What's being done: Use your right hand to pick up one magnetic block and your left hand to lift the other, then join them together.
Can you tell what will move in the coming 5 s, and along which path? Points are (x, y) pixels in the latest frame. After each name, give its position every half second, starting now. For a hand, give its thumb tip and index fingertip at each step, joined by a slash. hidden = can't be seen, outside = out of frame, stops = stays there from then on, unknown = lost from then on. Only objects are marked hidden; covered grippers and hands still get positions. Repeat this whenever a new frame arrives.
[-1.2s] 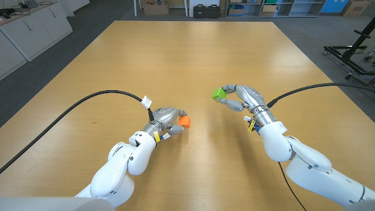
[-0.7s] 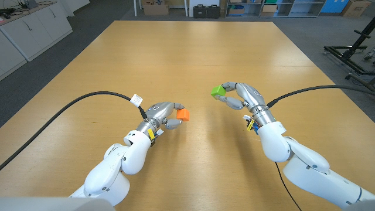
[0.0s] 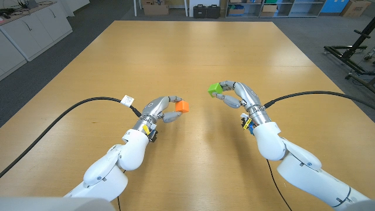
orange block: (182, 107) (182, 100) (180, 92) (178, 87) (180, 84) (182, 81) (182, 81) (183, 82) (183, 83) (184, 83) (186, 85)
green block: (215, 90) (215, 86) (214, 81) (212, 77) (208, 75) (205, 74) (201, 75) (197, 77) (196, 79) stops
left robot hand: (181, 113)/(181, 100) (182, 106)/(180, 93) (180, 99)/(178, 86) (179, 93)/(176, 80) (181, 91)/(178, 78) (183, 88)/(180, 75) (182, 88)/(180, 75) (184, 88)/(180, 76) (185, 89)/(180, 77) (186, 90)/(181, 78) (189, 92)/(183, 79)
right robot hand: (213, 94)/(219, 84) (213, 90)/(220, 81) (212, 85)/(219, 77) (210, 80)/(217, 73) (207, 79)/(214, 71) (203, 78)/(210, 69) (199, 79)/(206, 70) (196, 81)/(203, 71) (195, 83)/(201, 73) stops

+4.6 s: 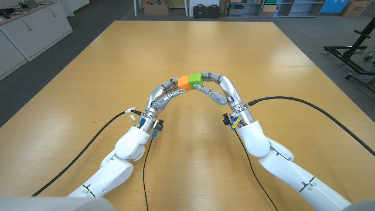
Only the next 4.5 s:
orange block: (184, 83) (187, 86) (185, 88) (185, 90) (185, 91) (186, 91) (187, 90) (188, 89) (191, 88) (197, 87)
green block: (195, 81) (196, 81) (195, 83) (194, 84) (194, 86) (195, 86) (196, 86) (197, 85) (200, 84) (206, 83)
left robot hand: (186, 90)/(181, 78) (189, 93)/(183, 80) (189, 92)/(183, 81) (189, 93)/(184, 82) (189, 94)/(185, 82) (189, 95)/(187, 81) (187, 95)/(188, 81) (183, 94)/(185, 81) (179, 94)/(180, 82) (169, 94)/(168, 81)
right robot hand: (195, 86)/(200, 75) (193, 85)/(199, 74) (192, 87)/(198, 77) (192, 89)/(198, 78) (192, 90)/(198, 79) (193, 90)/(199, 79) (194, 90)/(200, 79) (195, 88)/(200, 78) (198, 87)/(204, 77) (204, 86)/(210, 77)

